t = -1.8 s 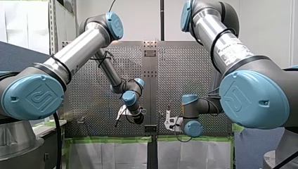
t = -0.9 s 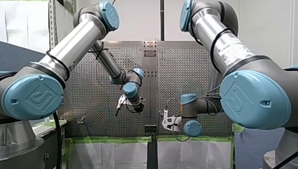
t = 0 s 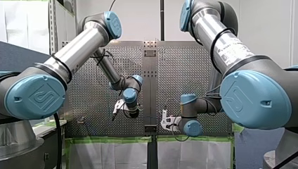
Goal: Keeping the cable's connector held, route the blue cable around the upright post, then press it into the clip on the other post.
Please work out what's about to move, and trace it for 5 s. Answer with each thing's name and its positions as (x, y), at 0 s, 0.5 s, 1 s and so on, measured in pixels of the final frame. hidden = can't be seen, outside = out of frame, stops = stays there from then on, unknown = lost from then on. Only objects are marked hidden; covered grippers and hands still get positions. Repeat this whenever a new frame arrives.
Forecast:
robot's left gripper: (136, 116) (140, 112) (137, 115) (140, 118) (150, 120) (156, 120) (156, 120) (155, 119) (154, 122) (151, 126) (150, 126)

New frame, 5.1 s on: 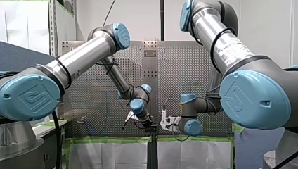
blue cable: (125, 117) (126, 117) (128, 117) (129, 116) (130, 116) (131, 116) (132, 116) stops
robot's left gripper: (150, 126) (152, 123) (154, 120) (154, 119) (156, 118) (156, 115) (156, 118) (155, 118) (153, 118) (154, 116) (151, 114)
robot's right gripper: (172, 121) (177, 121) (181, 122) (182, 125) (183, 121) (187, 119) (190, 119) (194, 123) (195, 123) (194, 120) (196, 116)

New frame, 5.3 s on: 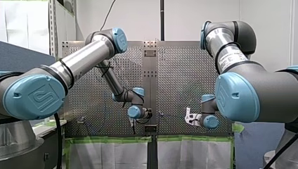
robot's left gripper: (151, 114) (149, 116) (153, 117) (155, 118) (161, 118) (160, 117) (160, 117) (159, 117) (157, 120) stops
robot's right gripper: (196, 119) (196, 120) (195, 120) (195, 120) (195, 120) (195, 120) (195, 121) (194, 123) (188, 119) (184, 118) (183, 111)

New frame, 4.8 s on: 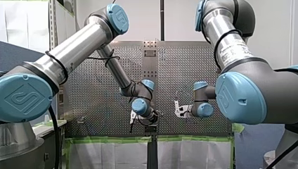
robot's left gripper: (156, 118) (155, 119) (154, 118) (148, 109) (146, 98) (144, 108) (147, 116) (144, 117) (148, 119) (146, 121) (152, 123)
robot's right gripper: (184, 111) (183, 112) (183, 119) (181, 120) (176, 121) stops

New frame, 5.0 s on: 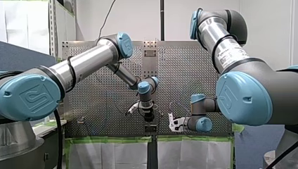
robot's left gripper: (152, 123) (153, 121) (151, 126) (149, 132) (151, 132) (151, 132) (150, 128) (148, 125) (147, 130) (153, 128) (156, 125)
robot's right gripper: (175, 122) (175, 122) (175, 122) (175, 122) (175, 122) (175, 122) (178, 121) (180, 121) (182, 121) (184, 123) (185, 120)

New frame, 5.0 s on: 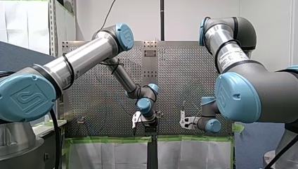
robot's left gripper: (156, 125) (155, 120) (156, 116) (157, 115) (155, 115) (155, 116) (155, 116) (154, 116) (153, 118) (154, 117) (156, 113)
robot's right gripper: (185, 120) (185, 117) (186, 116) (186, 119) (186, 118) (186, 117) (187, 118) (187, 115) stops

